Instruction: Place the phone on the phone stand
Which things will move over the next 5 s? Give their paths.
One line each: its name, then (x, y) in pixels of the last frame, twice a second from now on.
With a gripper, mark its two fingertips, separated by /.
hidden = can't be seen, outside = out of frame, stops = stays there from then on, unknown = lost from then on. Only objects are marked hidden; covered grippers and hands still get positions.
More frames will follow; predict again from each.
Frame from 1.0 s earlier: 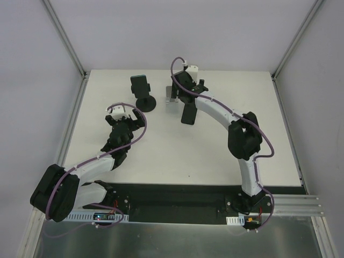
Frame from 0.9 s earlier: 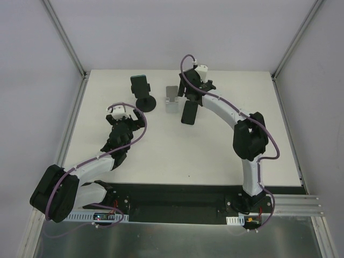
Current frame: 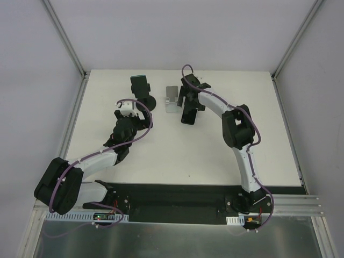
black smartphone: (189, 113) (189, 113) (189, 113) (189, 113) (191, 113) (193, 112) (184, 99) (173, 85) (172, 89) stops
robot's right gripper: (183, 106)/(199, 109) (184, 109)/(198, 111) (185, 108)/(197, 110) (185, 110)/(199, 111) (186, 110)/(198, 111) (190, 111)/(202, 112) (179, 96)/(192, 95) (168, 80)/(181, 79) (167, 87)/(180, 86) stops

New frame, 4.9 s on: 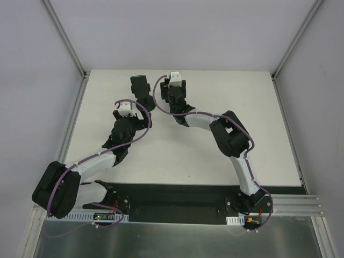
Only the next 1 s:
robot's left gripper: (132, 113)/(150, 112) (132, 113)/(150, 112) (125, 111)/(141, 108)
robot's right gripper: (166, 87)/(179, 86) (165, 90)/(182, 87) (190, 90)/(211, 89)

